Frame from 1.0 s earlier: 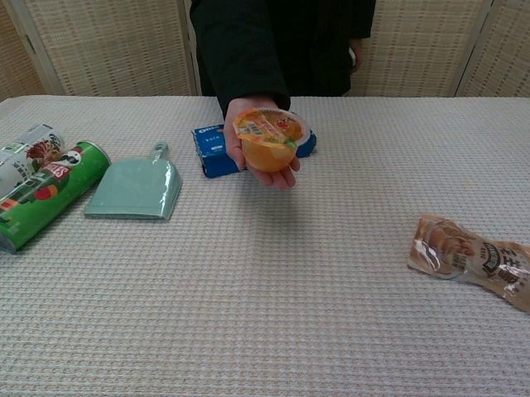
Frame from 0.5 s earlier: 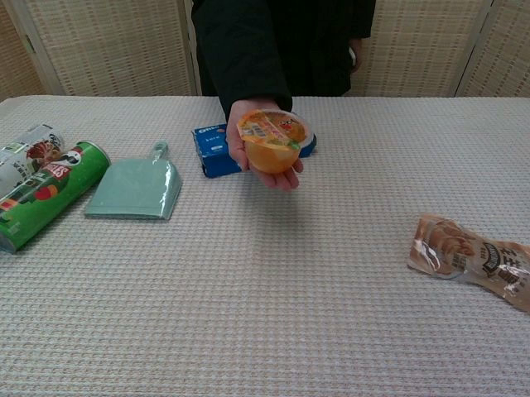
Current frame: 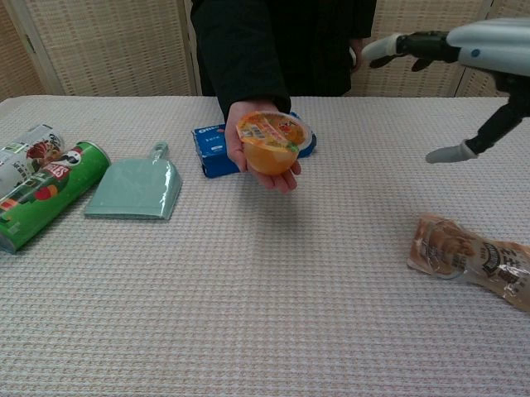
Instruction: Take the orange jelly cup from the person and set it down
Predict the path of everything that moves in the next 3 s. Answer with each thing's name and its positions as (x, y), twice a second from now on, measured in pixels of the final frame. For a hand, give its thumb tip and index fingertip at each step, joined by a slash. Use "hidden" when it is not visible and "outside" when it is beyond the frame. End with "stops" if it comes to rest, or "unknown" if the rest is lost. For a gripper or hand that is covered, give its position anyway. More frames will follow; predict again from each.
orange jelly cup: (272, 142) (274, 143) (268, 141) (315, 103) (406, 118) (384, 167) (378, 165)
robot hand: (427, 158)/(364, 55) (306, 180)/(244, 97) (263, 170)/(224, 130) (306, 127)/(275, 92) (396, 138)/(371, 110) (380, 184)/(354, 152) (419, 145)/(383, 81)
human hand on the left: (243, 170)/(270, 187) (243, 170)/(271, 188) (239, 172)/(265, 188) (238, 171)/(265, 184) (239, 170)/(264, 183) (238, 170)/(263, 182) (236, 168)/(261, 179)

